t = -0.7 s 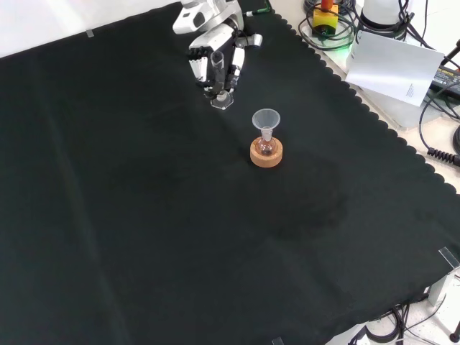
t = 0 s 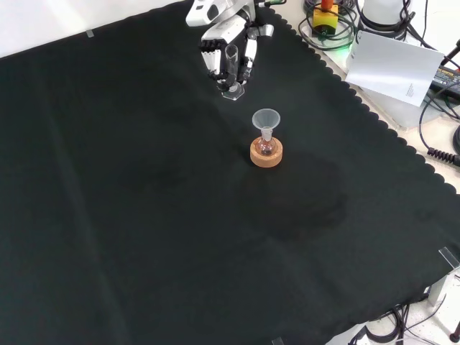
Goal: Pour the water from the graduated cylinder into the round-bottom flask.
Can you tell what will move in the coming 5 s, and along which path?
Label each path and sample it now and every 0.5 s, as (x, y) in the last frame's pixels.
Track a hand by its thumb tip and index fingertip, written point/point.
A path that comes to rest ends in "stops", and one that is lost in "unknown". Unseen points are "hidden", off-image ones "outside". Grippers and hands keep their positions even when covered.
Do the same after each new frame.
clear graduated cylinder: (232, 72) (243, 75) (254, 78) (265, 80) (266, 82) (267, 83) (267, 84) stops
white five-fingered robot hand: (241, 78)/(227, 81) (253, 81)/(238, 86) (264, 84)/(250, 90) (275, 86)/(261, 94) (276, 86)/(262, 94) (277, 86)/(262, 95) (276, 85)/(262, 95) (276, 85)/(261, 95) stops

